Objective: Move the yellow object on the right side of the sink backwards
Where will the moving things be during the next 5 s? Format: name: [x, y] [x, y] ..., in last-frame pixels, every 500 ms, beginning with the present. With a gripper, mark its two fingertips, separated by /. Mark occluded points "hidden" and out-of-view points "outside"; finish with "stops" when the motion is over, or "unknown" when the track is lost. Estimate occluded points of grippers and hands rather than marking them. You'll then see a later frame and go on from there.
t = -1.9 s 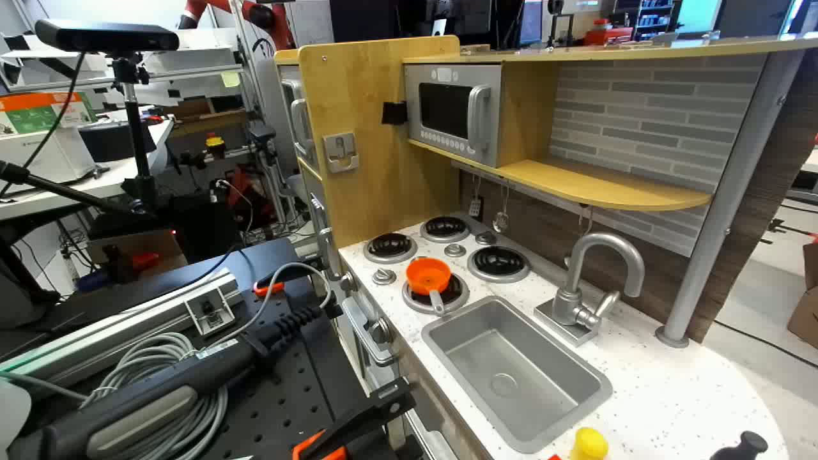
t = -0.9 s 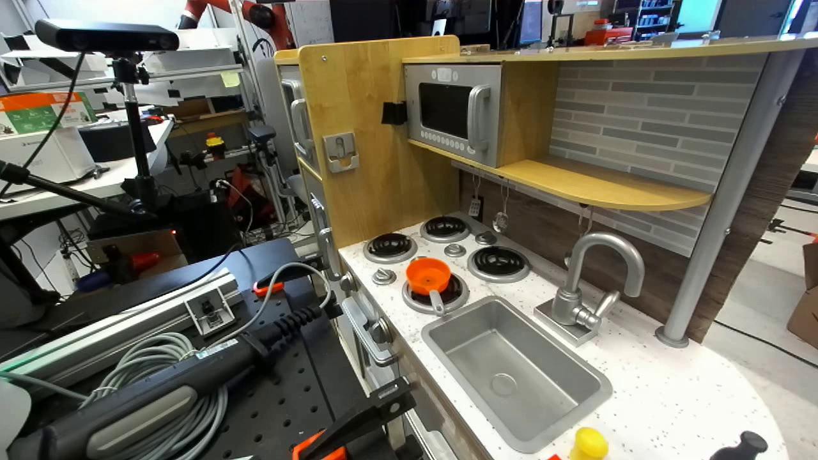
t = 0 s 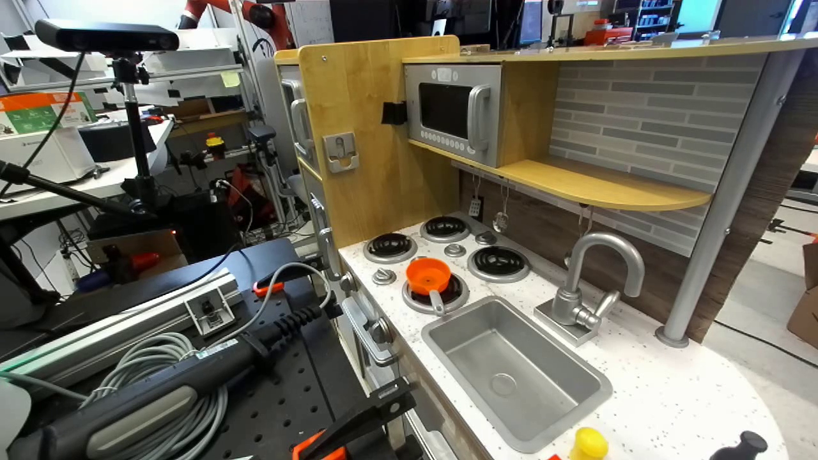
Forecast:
gripper: outside [362, 28]/[351, 22] [499, 97]/[463, 81] [562, 251]/[520, 206] [570, 364]/[527, 307] [575, 419]/[530, 357] [599, 436]/[548, 373] [616, 448]/[559, 382] outside/[557, 392] outside/[557, 405] [595, 451]/[573, 423]

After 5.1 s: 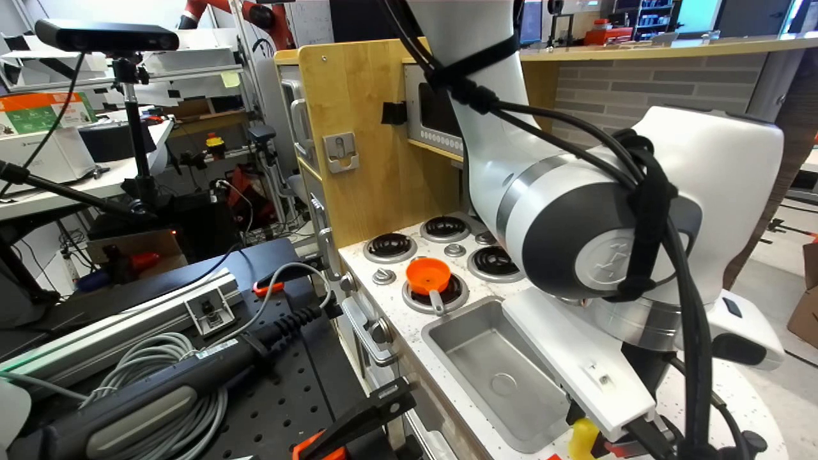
yellow plastic shaker: [584, 441] [614, 433] [638, 436] [659, 444] stops
gripper: [596, 450]/[574, 423] [619, 443]/[595, 416] [675, 442]/[646, 413] [683, 459]/[654, 427] outside/[652, 433] outside/[658, 432] outside/[649, 426] outside/[636, 397] [623, 447]/[594, 374] [555, 429]/[537, 357] [490, 411]/[471, 341]

